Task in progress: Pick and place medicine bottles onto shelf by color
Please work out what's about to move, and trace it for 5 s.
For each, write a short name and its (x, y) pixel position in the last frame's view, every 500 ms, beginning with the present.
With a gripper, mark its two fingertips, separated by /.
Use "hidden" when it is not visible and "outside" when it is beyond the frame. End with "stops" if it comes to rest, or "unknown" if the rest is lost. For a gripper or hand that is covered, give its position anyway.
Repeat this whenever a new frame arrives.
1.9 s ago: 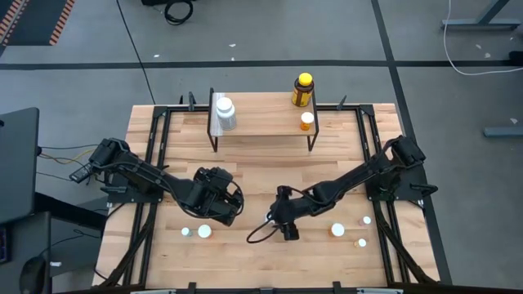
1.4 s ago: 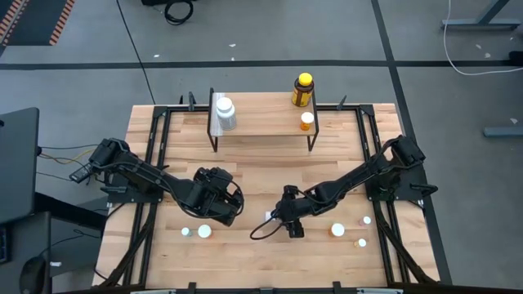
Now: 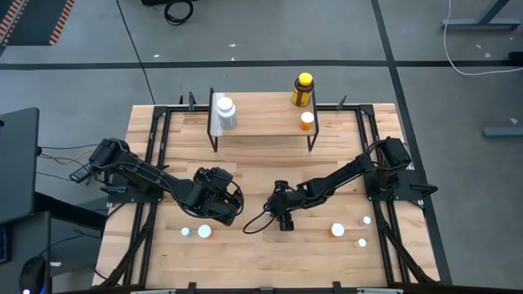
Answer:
small white bottle: hidden hidden (259, 175) (268, 160) (292, 144) (288, 162) (287, 180) (288, 188) stops
robot's left gripper: (222, 174)/(240, 187) (222, 174)/(239, 187) (221, 175)/(239, 188) (221, 175)/(239, 189) (221, 175)/(239, 189) (223, 164)/(241, 177) (251, 168)/(268, 186) (254, 162)/(272, 179) (259, 165)/(276, 183) stops
robot's right gripper: (271, 215)/(270, 205) (267, 216)/(266, 207) (255, 191)/(257, 182) (259, 160)/(264, 152) (288, 142)/(293, 134) (280, 173)/(281, 164) (282, 188)/(281, 178) (284, 194)/(282, 184) stops

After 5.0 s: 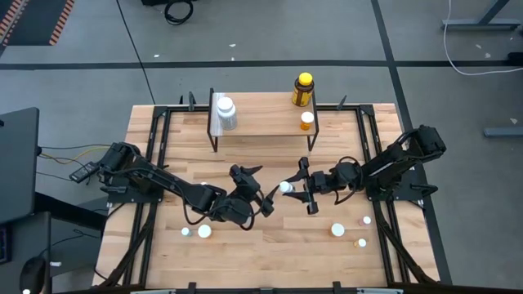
robot's left gripper: (263, 166)/(279, 184) (263, 166)/(279, 184) (263, 166)/(280, 184) (267, 170)/(280, 191) (261, 173)/(274, 195) (266, 171)/(279, 192) stops

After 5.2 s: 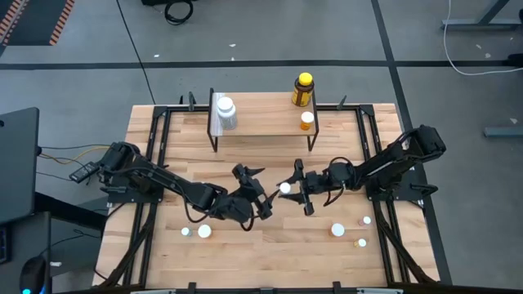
small white bottle: (285, 189) (282, 152) (279, 123) (286, 119) stops
robot's left gripper: (265, 170)/(279, 191) (251, 170)/(268, 190) (247, 170)/(265, 190) (241, 170)/(260, 188) (241, 170)/(260, 188) (241, 170)/(260, 188) (241, 170)/(260, 188) (241, 170)/(260, 188) (238, 176)/(257, 196) (235, 178)/(254, 199) (235, 178)/(254, 199)
robot's right gripper: (278, 194)/(276, 184) (271, 156)/(273, 147) (269, 121)/(276, 115) (278, 116)/(285, 112) (280, 117)/(287, 112) (279, 116)/(286, 111) (275, 118)/(286, 109) (269, 136)/(279, 123) (266, 202)/(264, 186) (290, 238)/(285, 223) (318, 231)/(317, 217)

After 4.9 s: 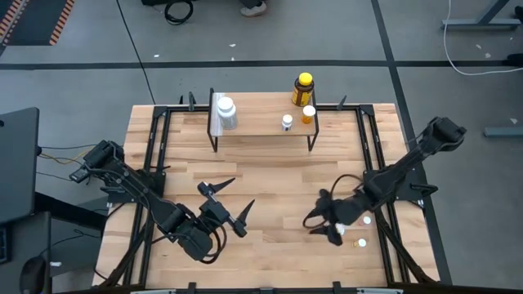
orange bottle with white cap: (337, 230) (337, 230) (337, 230) (337, 230) hidden hidden hidden hidden (315, 213) (289, 178) (275, 140)
robot's right gripper: (310, 233)/(308, 218) (334, 240)/(332, 225) (341, 238)/(340, 223) (342, 239)/(340, 224) (344, 244)/(341, 229) (341, 244)/(338, 229) (339, 241)/(338, 227) (335, 239)/(334, 226) (314, 224)/(313, 210) (289, 189)/(289, 175) (275, 148)/(277, 135)

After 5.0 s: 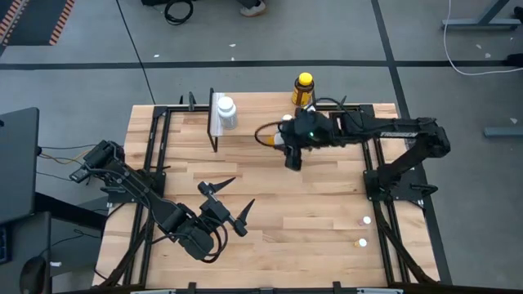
orange bottle with white cap: (275, 140) (267, 123) (273, 99) (280, 91) (281, 96) (279, 104) (279, 108) stops
robot's right gripper: (275, 148)/(277, 135) (262, 131)/(266, 119) (269, 105)/(275, 95) (276, 100)/(283, 91) (278, 103)/(284, 95) (275, 109)/(282, 101) (274, 115)/(280, 107) (275, 113)/(281, 104) (274, 114)/(282, 102) (275, 107)/(284, 95) (292, 128)/(300, 115)

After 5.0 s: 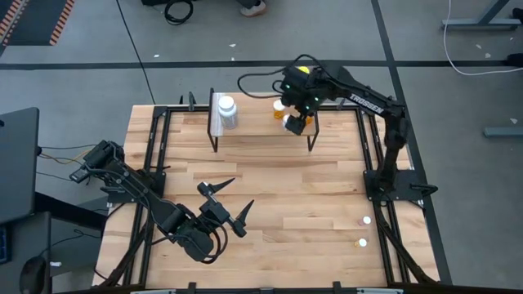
robot's right gripper: (292, 128)/(300, 115) (290, 146)/(297, 131) (310, 188)/(316, 171) (337, 214)/(348, 200) (355, 226)/(366, 212) (355, 230)/(368, 217) (356, 249)/(369, 238) (356, 251)/(369, 240) (356, 251)/(368, 241) (357, 250)/(366, 242) (358, 246)/(366, 239)

